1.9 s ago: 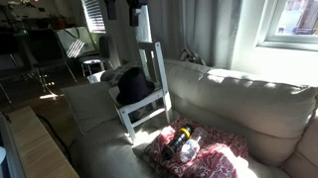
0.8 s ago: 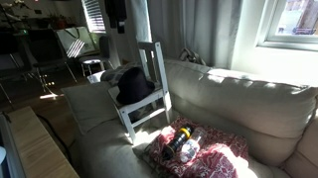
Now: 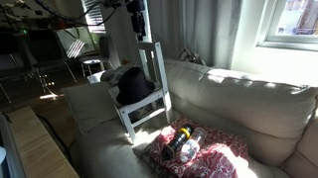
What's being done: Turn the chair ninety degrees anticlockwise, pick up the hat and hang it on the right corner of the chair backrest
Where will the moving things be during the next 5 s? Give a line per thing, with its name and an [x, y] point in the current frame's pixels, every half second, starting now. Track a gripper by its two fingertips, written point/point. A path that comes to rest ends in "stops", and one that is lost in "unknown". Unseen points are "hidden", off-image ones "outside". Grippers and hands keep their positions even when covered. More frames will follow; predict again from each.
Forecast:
black hat: [135, 87] [135, 87] [135, 87] [135, 86] [135, 86] [135, 87] [135, 87] [136, 87] [138, 87] [141, 87] [145, 87]
gripper: [142, 41]/[144, 36] [142, 42]/[146, 37] [139, 42]/[145, 37] [138, 49]/[145, 44] [143, 47]/[151, 41] [138, 53]/[146, 48] [140, 54]/[145, 51] [141, 53]/[144, 51] [140, 52]/[143, 50] [139, 49]/[141, 48] [141, 47]/[143, 46]

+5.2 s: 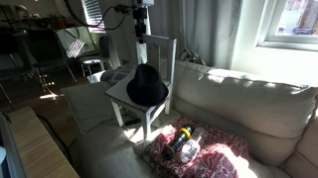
small white wooden chair: [143, 89] [143, 89] [142, 89] [141, 89] [138, 91] [136, 93] [134, 93] [131, 93] [128, 93] stops
black hat: [147, 87] [152, 89] [157, 92] [162, 95] [167, 100] [171, 103] stops
gripper: [142, 44]/[143, 43] [142, 40]/[143, 39] [145, 41]/[144, 41] [143, 44]/[140, 44] [140, 44]/[138, 44] [129, 48]/[128, 47] [130, 48]/[129, 48] [120, 50]/[118, 50] [115, 51]/[112, 52] [108, 52]/[105, 52] [105, 51]/[103, 52]

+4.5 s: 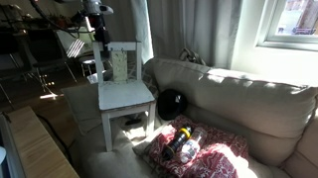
small white wooden chair: [125, 93] [126, 93] [127, 92] [129, 92] [131, 92] stops
gripper: [107, 52]/[105, 52] [105, 51]/[103, 52] [105, 51]/[102, 51] [108, 49]/[98, 51] [110, 47]/[96, 51] [113, 43]/[98, 48] [116, 39]/[101, 43] [130, 32]/[117, 36] [130, 32]/[117, 37] [156, 45]/[143, 49] [171, 61]/[157, 62]

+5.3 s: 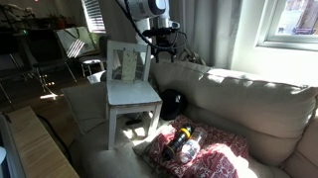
black hat: [172, 104] [172, 104] [172, 104] [172, 104] [172, 104] [172, 104] [171, 105] [170, 100] [169, 86] [167, 71] [161, 57]
gripper: [173, 62]/[159, 63] [176, 70]/[162, 69] [182, 82]/[168, 81] [182, 83]/[168, 82] [179, 88]/[166, 89] [176, 93]/[165, 95] [173, 95]/[168, 96] [173, 92]/[172, 92] [180, 72]/[179, 72] [179, 55]/[178, 55] [167, 42]/[166, 42]

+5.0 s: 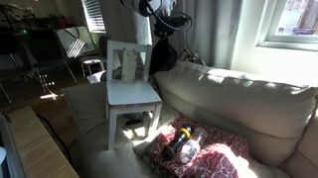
black hat: [161, 57] [154, 52] [150, 55] [149, 56] [149, 57] stops
gripper: [167, 42]/[166, 42] [152, 37]/[151, 37] [140, 45]/[139, 45] [137, 47]/[135, 47] [141, 44]/[131, 48] [148, 39]/[135, 44] [156, 33]/[142, 37] [160, 22]/[142, 23] [157, 11]/[136, 7] [150, 11]/[127, 4] unknown

